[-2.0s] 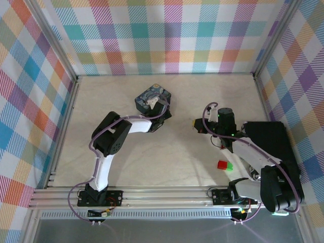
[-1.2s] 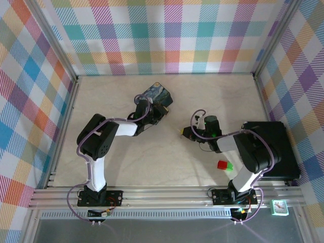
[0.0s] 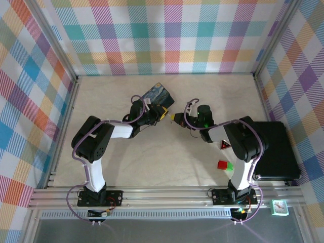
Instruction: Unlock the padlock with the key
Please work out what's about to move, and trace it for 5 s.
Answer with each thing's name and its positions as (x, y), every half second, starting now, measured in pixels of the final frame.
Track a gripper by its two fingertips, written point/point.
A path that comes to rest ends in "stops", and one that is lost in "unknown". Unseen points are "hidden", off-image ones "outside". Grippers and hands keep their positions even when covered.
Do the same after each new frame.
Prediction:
blue Starry Night tin box: (156, 99) (156, 99) (155, 100) (157, 100) (158, 100) (158, 101) (157, 101) (156, 101) (156, 100) (158, 101) (161, 107)
small metal padlock: (165, 110) (165, 110) (165, 111) (165, 112) (165, 113) (165, 113) (165, 113) (164, 112) (165, 112) (166, 114) (169, 120)
small silver key on ring: (171, 118) (170, 116) (170, 117) (171, 118) (171, 118) (171, 118) (171, 119) (170, 119) (171, 118) (172, 119) (176, 126)
robot's left gripper: (165, 112)/(166, 111) (166, 111)/(166, 110) (165, 113)/(166, 112) (166, 114)/(167, 113) (167, 114)/(168, 113) (167, 115)/(167, 114) (167, 115)/(168, 114) (165, 114)/(166, 113) (167, 113)/(168, 112) (167, 115)/(167, 114) (169, 123)/(170, 122)
robot's right gripper: (172, 117)/(172, 117) (170, 116)/(170, 116) (170, 117)/(170, 117) (171, 117)/(171, 118) (172, 118)/(172, 118) (172, 118)/(172, 118) (172, 118)/(172, 118) (170, 118)/(170, 118) (171, 117)/(171, 118) (171, 119)/(172, 119) (177, 126)/(177, 126)

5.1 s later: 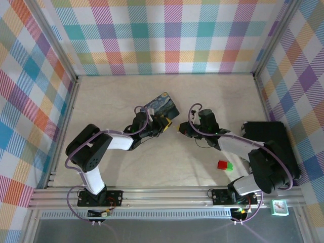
small silver key on ring: (177, 129) (177, 130) (176, 128) (177, 127) (177, 127) (176, 127) (175, 127) (174, 125) (174, 123) (175, 121) (175, 120)
robot's left gripper: (169, 123)/(170, 122) (170, 124)/(170, 123) (171, 124)/(171, 123) (171, 124)/(172, 123) (171, 124)/(172, 123) (171, 123)/(171, 123) (171, 123)/(172, 122) (169, 122)/(170, 121) (169, 121)/(170, 121) (170, 119)/(171, 118) (172, 117)/(172, 116)
robot's right gripper: (179, 128)/(179, 128) (178, 129)/(179, 130) (177, 128)/(177, 128) (177, 127)/(177, 127) (178, 127)/(178, 127) (176, 128)/(177, 128) (176, 127)/(176, 127) (175, 124)/(175, 125) (175, 123)/(175, 123) (176, 119)/(176, 120) (177, 118)/(177, 118)

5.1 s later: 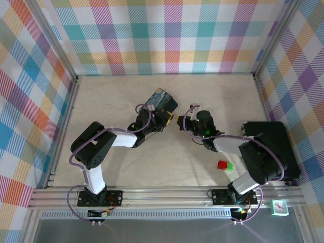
blue Starry Night tin box: (160, 103) (159, 102) (159, 102) (159, 102) (160, 103) (162, 105) (164, 106) (169, 108) (172, 109) (171, 108) (170, 106)
small metal padlock: (170, 116) (169, 115) (169, 115) (169, 115) (169, 115) (169, 116) (171, 118) (176, 121) (178, 121) (177, 119) (176, 117)
small silver key on ring: (175, 119) (174, 118) (174, 118) (174, 119) (174, 119) (173, 121) (175, 124) (180, 127) (181, 127) (181, 125) (181, 123)
robot's left gripper: (172, 117)/(172, 116) (172, 116)/(172, 115) (169, 114)/(170, 113) (170, 115)/(170, 114) (170, 115)/(171, 114) (170, 116)/(171, 115) (170, 119)/(171, 118) (176, 122)/(177, 121) (177, 121)/(177, 120) (176, 118)/(177, 118) (175, 117)/(176, 116)
robot's right gripper: (177, 118)/(177, 118) (176, 118)/(177, 118) (173, 118)/(173, 118) (173, 118)/(173, 118) (173, 118)/(173, 118) (173, 120)/(173, 120) (174, 123)/(174, 123) (180, 127)/(180, 127) (183, 126)/(184, 126) (183, 124)/(183, 124) (183, 122)/(184, 122)

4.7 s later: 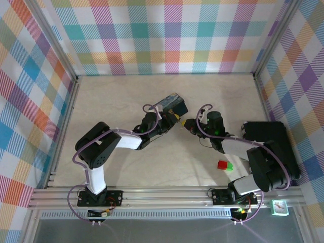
blue Starry Night tin box: (171, 107) (170, 106) (168, 105) (168, 109) (171, 108) (168, 108) (162, 108) (156, 109) stops
small metal padlock: (177, 117) (175, 116) (173, 115) (170, 116) (173, 117) (170, 118) (162, 121) (155, 123) stops
small silver key on ring: (181, 124) (181, 123) (179, 120) (176, 121) (182, 124) (185, 125) (185, 125) (186, 125) (173, 126) (173, 119) (172, 112)
robot's left gripper: (176, 118)/(177, 117) (175, 117)/(175, 116) (173, 117)/(174, 116) (169, 117)/(170, 116) (174, 119)/(175, 118) (162, 116)/(162, 116) (158, 120)/(159, 120) (154, 124)/(158, 121) (150, 122)/(156, 116) (165, 114)/(170, 109) (166, 108)/(170, 104)
robot's right gripper: (184, 123)/(184, 123) (183, 122)/(183, 122) (181, 120)/(181, 120) (179, 121)/(179, 121) (184, 124)/(184, 124) (196, 123)/(196, 124) (192, 121)/(192, 121) (187, 124)/(187, 124) (176, 123)/(176, 123) (174, 110)/(175, 110) (175, 108)/(175, 108)

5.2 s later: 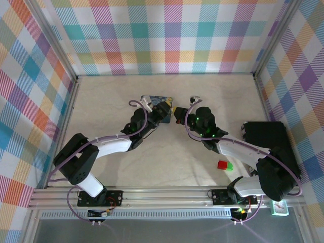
small silver key on ring: (172, 110) (171, 110) (170, 110) (171, 111) (172, 111) (174, 112) (178, 114) (181, 117) (182, 118) (181, 119) (179, 124)
robot's left gripper: (168, 106)/(170, 103) (169, 102)/(169, 102) (170, 102)/(171, 102) (171, 100)/(171, 100) (170, 100)/(170, 100) (144, 104)/(154, 98) (143, 128)/(155, 126) (154, 126)/(161, 125) (153, 123)/(160, 121) (157, 122)/(160, 122) (160, 123)/(160, 122)
robot's right gripper: (175, 109)/(175, 109) (177, 106)/(180, 107) (172, 109)/(174, 109) (172, 109)/(172, 109) (170, 109)/(170, 109) (173, 112)/(173, 112) (182, 115)/(182, 115) (183, 118)/(183, 118) (183, 118)/(183, 118) (183, 119)/(183, 119) (181, 124)/(182, 124)

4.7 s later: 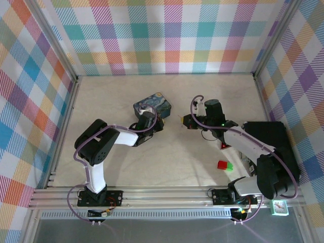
blue Starry Night tin box: (152, 107) (151, 106) (153, 105) (154, 104) (154, 104) (155, 104) (156, 104) (154, 103) (152, 103) (155, 102) (158, 100)
small metal padlock: hidden (159, 120) (161, 118) (161, 117) (161, 117) (161, 117) (162, 116) (162, 118) (161, 116) (161, 113) (162, 109)
small silver key on ring: (181, 119) (177, 127) (171, 124) (168, 123) (166, 123) (166, 122) (167, 121) (167, 122) (165, 120) (165, 117) (166, 114)
robot's left gripper: (161, 122)/(161, 122) (159, 121)/(159, 120) (161, 117)/(161, 117) (161, 117)/(161, 117) (161, 117)/(161, 116) (161, 116)/(161, 116) (163, 117)/(163, 116) (163, 118)/(163, 118) (161, 116)/(161, 116) (161, 114)/(161, 114) (165, 112)/(165, 112)
robot's right gripper: (182, 120)/(182, 120) (179, 128)/(179, 128) (172, 125)/(172, 125) (168, 124)/(168, 124) (168, 124)/(168, 124) (166, 123)/(166, 123) (168, 121)/(168, 122) (169, 122)/(169, 122) (167, 119)/(167, 119) (166, 115)/(166, 115) (169, 114)/(169, 114)

